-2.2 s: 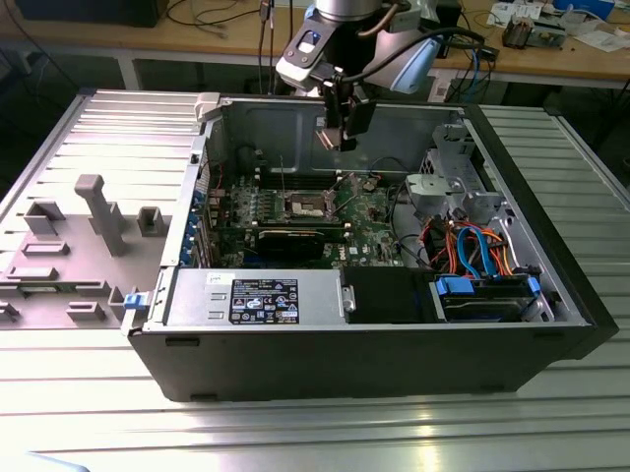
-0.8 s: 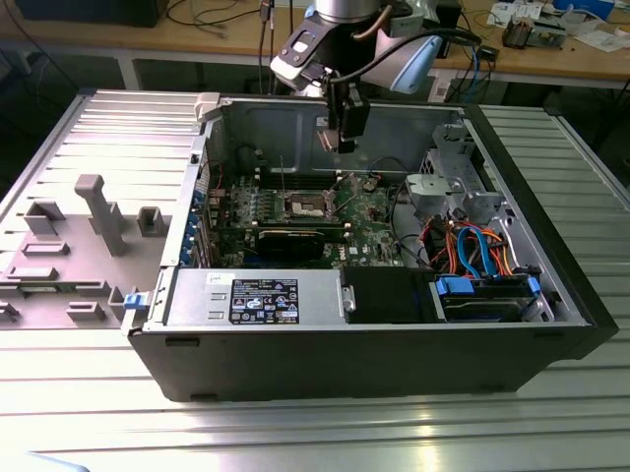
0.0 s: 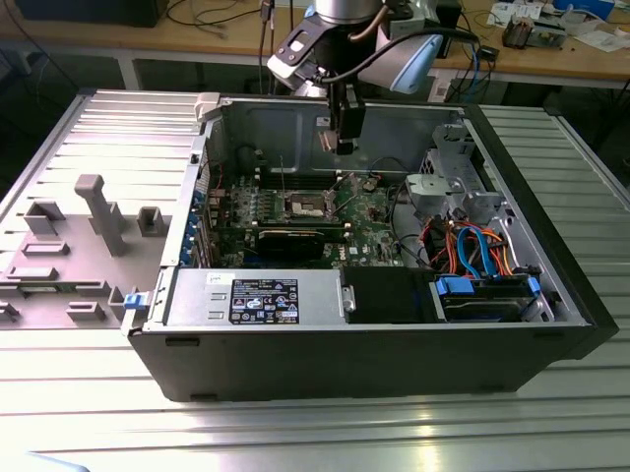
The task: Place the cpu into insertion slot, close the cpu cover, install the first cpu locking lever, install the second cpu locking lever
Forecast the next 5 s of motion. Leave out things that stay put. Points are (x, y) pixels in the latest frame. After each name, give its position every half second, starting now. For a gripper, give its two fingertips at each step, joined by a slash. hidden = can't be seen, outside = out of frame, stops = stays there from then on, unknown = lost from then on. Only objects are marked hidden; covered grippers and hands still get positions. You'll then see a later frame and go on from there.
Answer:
gripper: (343, 152)/(337, 133) (343, 153)/(338, 134) (342, 153)/(339, 135) (341, 154)/(340, 135) (340, 155)/(341, 136) (341, 155)/(340, 137) (339, 156)/(337, 137) (334, 159)/(332, 140) stops

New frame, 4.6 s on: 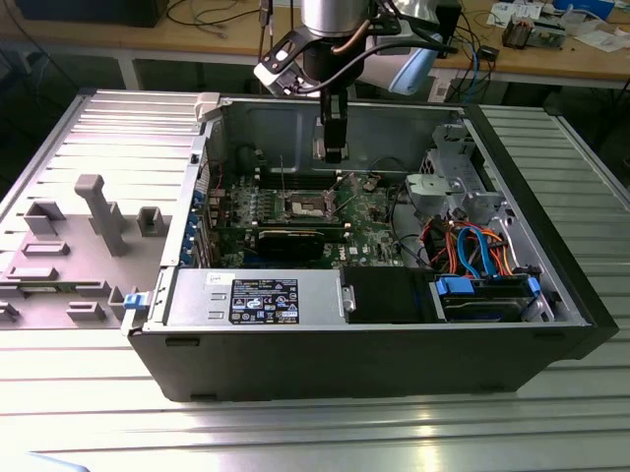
gripper: (332, 161)/(331, 142) (332, 161)/(331, 142) (332, 163)/(331, 144) (332, 164)/(331, 145) (332, 164)/(331, 145) (332, 164)/(331, 146) (332, 164)/(331, 145) (331, 164)/(330, 146) (326, 165)/(325, 146) (324, 168)/(323, 149) (324, 170)/(322, 151)

